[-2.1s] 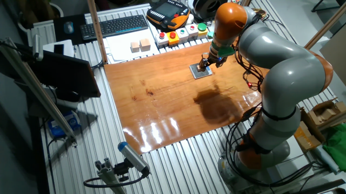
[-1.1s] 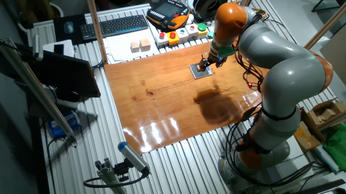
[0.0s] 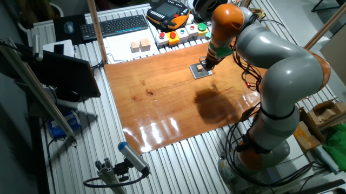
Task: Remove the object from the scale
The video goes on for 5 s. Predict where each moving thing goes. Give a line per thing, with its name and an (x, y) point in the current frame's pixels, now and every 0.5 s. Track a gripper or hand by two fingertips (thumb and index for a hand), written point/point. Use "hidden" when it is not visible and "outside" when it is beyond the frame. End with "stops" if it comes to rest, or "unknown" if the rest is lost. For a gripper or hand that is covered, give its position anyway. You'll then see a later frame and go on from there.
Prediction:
human hand: outside outside outside (115, 8)/(111, 10) (117, 8)/(113, 9) (117, 8)/(113, 9) (116, 8)/(112, 9) (116, 8)/(112, 9) (115, 8)/(111, 9) (122, 6)/(118, 8) outside
gripper: (206, 69)/(208, 69) (205, 70)/(205, 70) (203, 70)/(203, 70) (201, 72)/(201, 72) (200, 73)/(200, 73) (201, 71)/(201, 71) (201, 71)/(201, 71) (201, 71)/(201, 71) (201, 71)/(201, 71) (201, 71)/(201, 71) (200, 68)/(200, 68)

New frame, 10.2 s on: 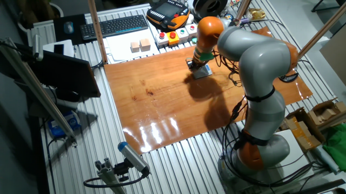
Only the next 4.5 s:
small wooden cube: (193, 68) (188, 70) (185, 73) (184, 75) stops
gripper: (192, 69)/(196, 68) (186, 71)/(191, 71) (183, 75)/(187, 74) (181, 76)/(186, 75) (180, 77)/(185, 76) (179, 76)/(186, 76) (183, 72)/(190, 72) (192, 68)/(196, 68) (200, 66)/(200, 66) (203, 65)/(203, 65)

